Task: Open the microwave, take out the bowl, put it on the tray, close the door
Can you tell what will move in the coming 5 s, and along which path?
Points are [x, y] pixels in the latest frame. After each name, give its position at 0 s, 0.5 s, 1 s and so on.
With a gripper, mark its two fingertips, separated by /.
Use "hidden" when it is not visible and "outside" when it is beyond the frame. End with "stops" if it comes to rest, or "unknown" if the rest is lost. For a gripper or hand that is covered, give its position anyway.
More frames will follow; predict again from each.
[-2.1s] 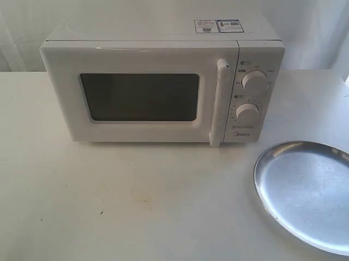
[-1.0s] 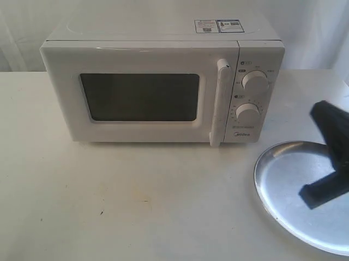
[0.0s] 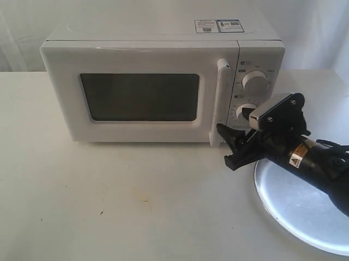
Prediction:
white microwave door: [142, 93] [142, 93] [142, 93] [142, 96] [140, 110] [140, 110] [140, 110] [141, 109] [132, 120] [81, 145] [28, 161]
robot's right gripper: [222, 125]/[246, 109] [202, 125]/[221, 108] [207, 119]/[216, 111] [205, 120]/[213, 113] [183, 155]/[187, 147] [180, 168]/[189, 143] [210, 189]/[218, 166] [251, 137]/[251, 137] [191, 138]/[191, 137] [170, 148]/[170, 147] [137, 78]/[137, 78]

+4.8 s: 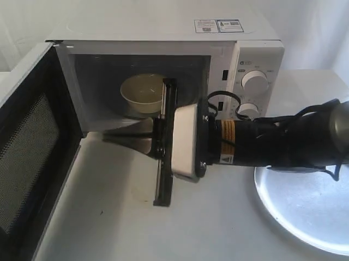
white microwave door: [22, 160] [38, 161] [45, 161] [45, 161] [45, 161] [45, 161] [45, 161] [45, 161] [72, 151] [122, 122] [143, 97]
cream ceramic bowl: [147, 94] [147, 94] [149, 87] [148, 92] hidden hidden hidden hidden [298, 159] stops
robot's right gripper: [110, 138]/[110, 138] [154, 73]/[155, 72] [131, 104]/[150, 84] [132, 105]/[133, 103] [195, 168]/[196, 165] [276, 172]/[278, 170] [261, 158]/[274, 140] [28, 74]/[28, 74] outside [115, 87]/[115, 87] [147, 104]/[147, 104]

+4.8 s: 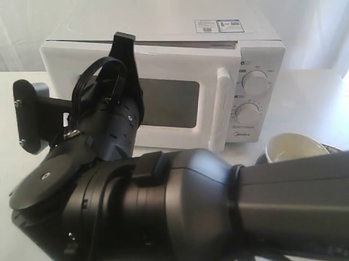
robot's right gripper: [125, 78]/[125, 78] [191, 82]/[191, 82] [214, 80]/[214, 80] [214, 76]/[214, 75] [266, 65]/[266, 65] [331, 22]/[331, 22] outside outside outside outside outside

